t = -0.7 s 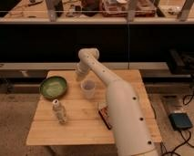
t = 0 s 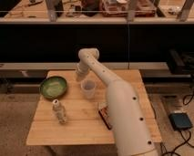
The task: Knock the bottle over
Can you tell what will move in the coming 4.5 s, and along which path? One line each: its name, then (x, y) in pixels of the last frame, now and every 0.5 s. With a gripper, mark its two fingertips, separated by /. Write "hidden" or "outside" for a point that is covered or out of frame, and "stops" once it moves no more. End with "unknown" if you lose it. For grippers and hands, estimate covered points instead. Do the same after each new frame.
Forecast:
clear plastic bottle: (60, 112) (60, 112) (60, 112) (60, 112) (60, 112) (60, 112) (60, 112) (62, 112) (64, 113) (67, 113)
robot's right gripper: (77, 81)/(75, 81) (77, 81)/(75, 81) (77, 81)/(75, 81) (77, 81)/(75, 81) (68, 80)/(66, 81) (53, 87)/(51, 88) (48, 91)/(46, 92) (34, 107)/(32, 109) (39, 109)/(38, 111) (58, 107)/(58, 109)

